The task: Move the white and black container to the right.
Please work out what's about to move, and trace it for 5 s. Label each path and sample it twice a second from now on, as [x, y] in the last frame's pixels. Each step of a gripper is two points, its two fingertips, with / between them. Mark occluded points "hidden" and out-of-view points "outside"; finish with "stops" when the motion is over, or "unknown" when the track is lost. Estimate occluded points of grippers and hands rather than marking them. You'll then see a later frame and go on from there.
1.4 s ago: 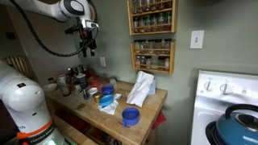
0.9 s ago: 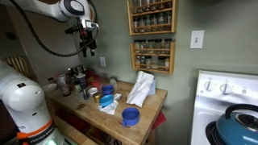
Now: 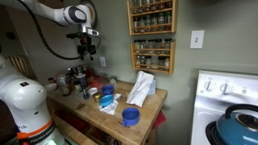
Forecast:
gripper: [92, 60]/[83, 60] [88, 67]/[78, 66] [88, 66]/[77, 66] [79, 65]/[68, 65] [78, 67]/[69, 67] [79, 68]/[70, 68] [83, 73]/[75, 74] [85, 74]/[78, 75] [87, 75]/[79, 76] [85, 77]/[77, 77] [85, 77]/[77, 78]

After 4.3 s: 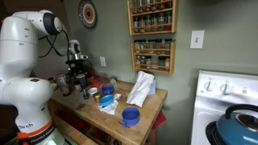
white and black cylindrical container: [82, 82] [82, 82] [82, 79] [82, 75] [89, 72] [103, 70] [107, 72] [111, 74] [114, 76] [118, 79] [119, 81]
gripper: [86, 76]/[78, 77] [85, 77]/[77, 78] [85, 76]/[77, 77] [82, 65]/[73, 66] [91, 66]/[84, 67] [105, 63]/[100, 65] [108, 66]/[101, 67] [115, 67]/[106, 69] [118, 69]/[109, 71] [121, 73]/[113, 75] [121, 75]/[113, 78]

